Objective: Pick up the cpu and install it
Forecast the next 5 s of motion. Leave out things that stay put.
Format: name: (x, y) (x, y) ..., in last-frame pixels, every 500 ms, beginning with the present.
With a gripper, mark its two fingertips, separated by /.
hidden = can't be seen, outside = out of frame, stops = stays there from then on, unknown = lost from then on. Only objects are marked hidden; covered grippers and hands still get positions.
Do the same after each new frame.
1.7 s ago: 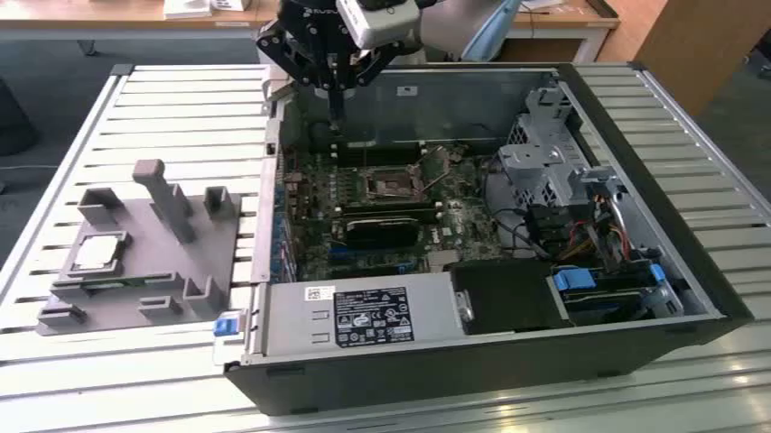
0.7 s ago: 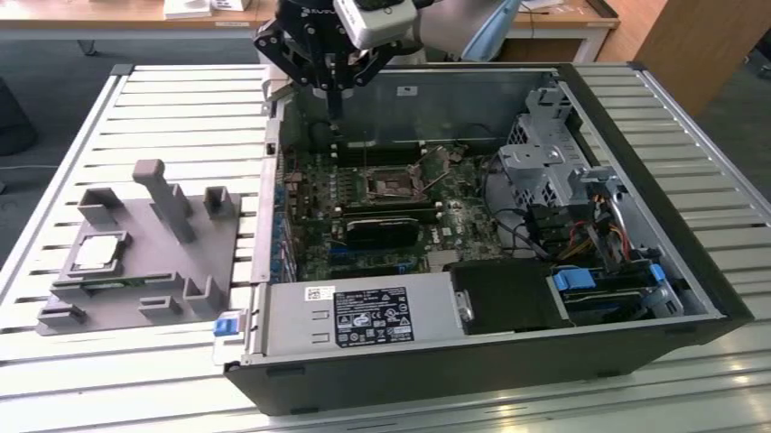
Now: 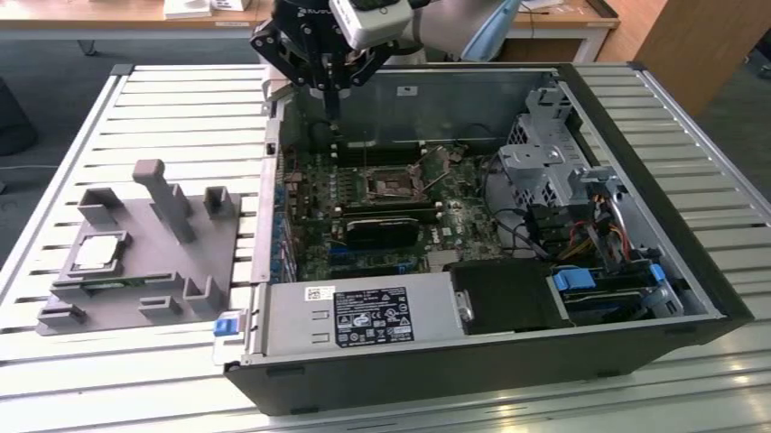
gripper: (336, 129)/(335, 129) (334, 129)/(334, 129) (333, 129)/(332, 129) (332, 129)/(332, 129) (330, 129)/(330, 129) (328, 130)/(328, 130) (326, 130)/(326, 130) (324, 130)/(324, 130) (322, 130)/(321, 130) stops

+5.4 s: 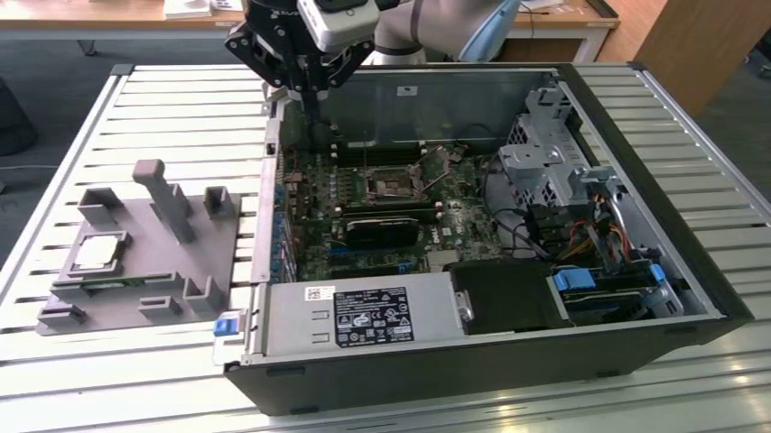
gripper: (316, 131)/(316, 131) (315, 131)/(314, 131) (313, 132)/(312, 132) (310, 132)/(310, 132) (309, 132)/(308, 132) (307, 132)/(306, 132) (305, 133)/(305, 133) (303, 133)/(303, 133) (301, 133)/(301, 133) stops

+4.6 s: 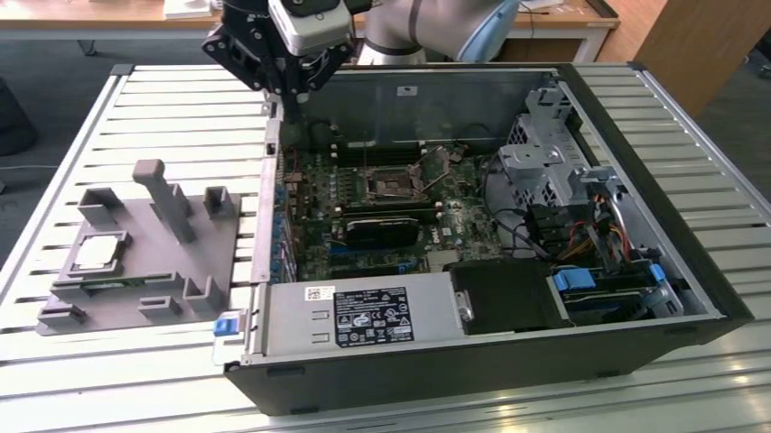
gripper: (299, 134)/(298, 134) (296, 134)/(296, 134) (295, 135)/(295, 135) (293, 135)/(293, 135) (292, 136)/(291, 136) (289, 137)/(289, 137) (286, 137)/(286, 137) (283, 138)/(283, 138) (281, 138)/(280, 138) stops

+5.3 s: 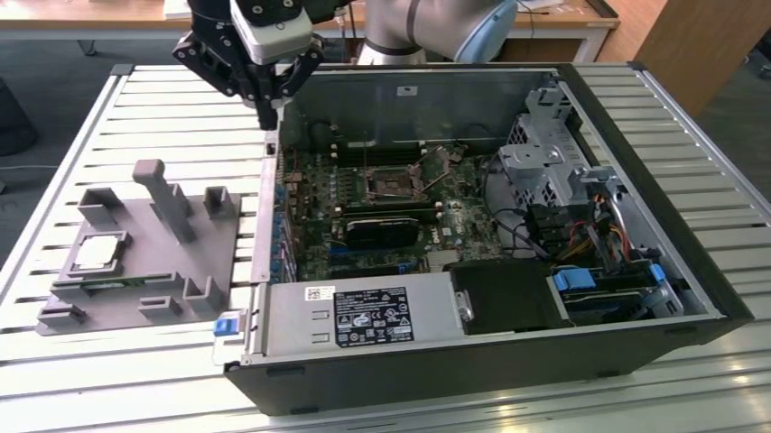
gripper: (275, 139)/(274, 139) (272, 139)/(272, 139) (270, 140)/(269, 140) (267, 140)/(267, 140) (264, 140)/(264, 140) (262, 141)/(262, 141) (257, 141)/(256, 141) (247, 142)/(246, 142) (238, 143)/(237, 143) (230, 143)/(229, 144) (222, 144)/(222, 144)

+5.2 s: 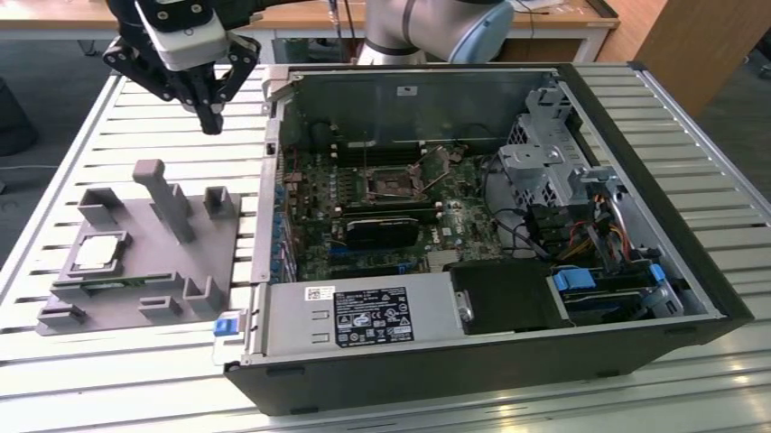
gripper: (220, 144)/(219, 144) (213, 145)/(212, 145) (207, 145)/(206, 145) (201, 146)/(200, 146) (196, 146)/(195, 146) (192, 147)/(191, 147) (187, 147)/(187, 147) (183, 148)/(182, 148) (179, 148)/(179, 148) (176, 149)/(175, 149) (172, 149)/(172, 149)

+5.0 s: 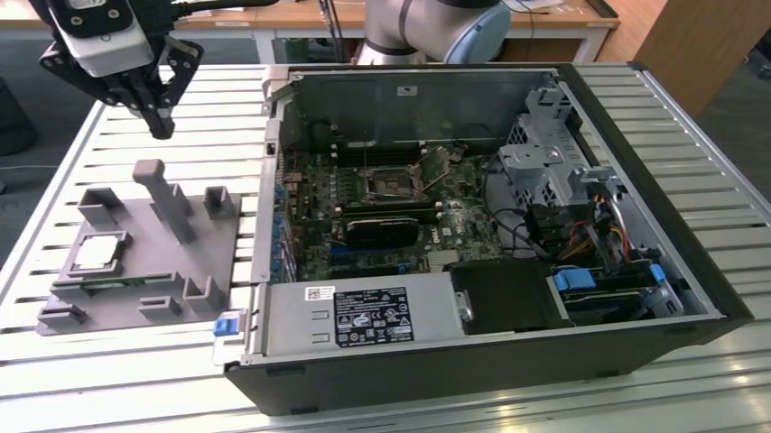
gripper: (172, 149)/(172, 149) (166, 150)/(166, 150) (155, 150)/(155, 150) (147, 151)/(146, 151) (139, 152)/(139, 152) (132, 153)/(131, 153) (127, 154)/(126, 154) (123, 154)/(122, 154) (118, 155)/(117, 155) (114, 155)/(113, 155) (109, 156)/(109, 156)

